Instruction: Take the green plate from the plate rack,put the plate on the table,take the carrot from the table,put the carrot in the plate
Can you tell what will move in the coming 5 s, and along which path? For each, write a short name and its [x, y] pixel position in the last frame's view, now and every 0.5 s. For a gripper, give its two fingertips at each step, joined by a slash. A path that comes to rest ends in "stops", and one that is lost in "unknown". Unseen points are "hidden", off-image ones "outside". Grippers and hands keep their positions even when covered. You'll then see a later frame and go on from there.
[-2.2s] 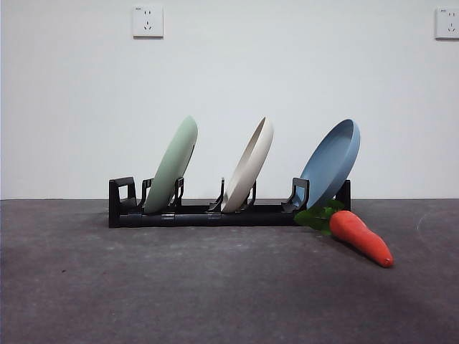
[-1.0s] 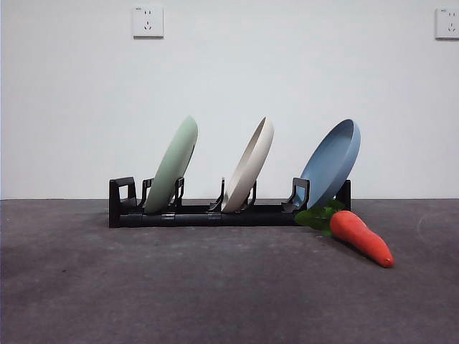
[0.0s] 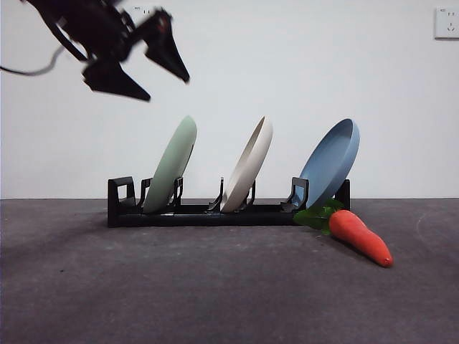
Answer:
green plate: [171, 165] [171, 165] [172, 163] [177, 132] [172, 62] [195, 140] [218, 230] [219, 246] stops
orange carrot with green leaves: [349, 231] [349, 231] [349, 231] [349, 231] [349, 231] [349, 231] [349, 231] [349, 231] [349, 231] [349, 231] [329, 186]
left gripper: [150, 99]/[189, 82] [173, 143]/[210, 134] [184, 144]/[196, 144] [188, 107]/[193, 109] [187, 24]/[193, 28] [200, 120]/[208, 130] [214, 231]/[224, 246] [220, 240]/[233, 257] [242, 14]/[290, 2] outside outside
right gripper: outside outside outside outside outside outside outside outside [362, 112]/[418, 138] [330, 209]/[385, 212] [311, 184]/[352, 182]

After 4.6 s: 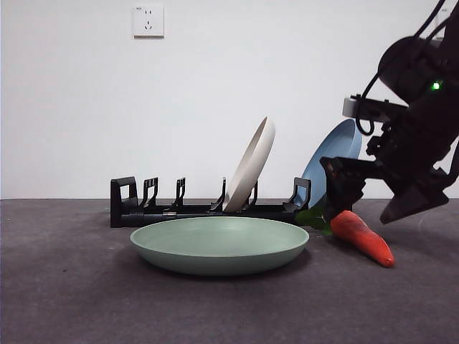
orange carrot with green leaves: [349, 231] [325, 178] [275, 170] [215, 219] [210, 232] stops
right gripper: [326, 221]/[382, 221] [308, 178]/[347, 175] [264, 176]/[292, 172] [206, 230]/[238, 223] [191, 214]/[252, 216] outside outside outside outside outside outside

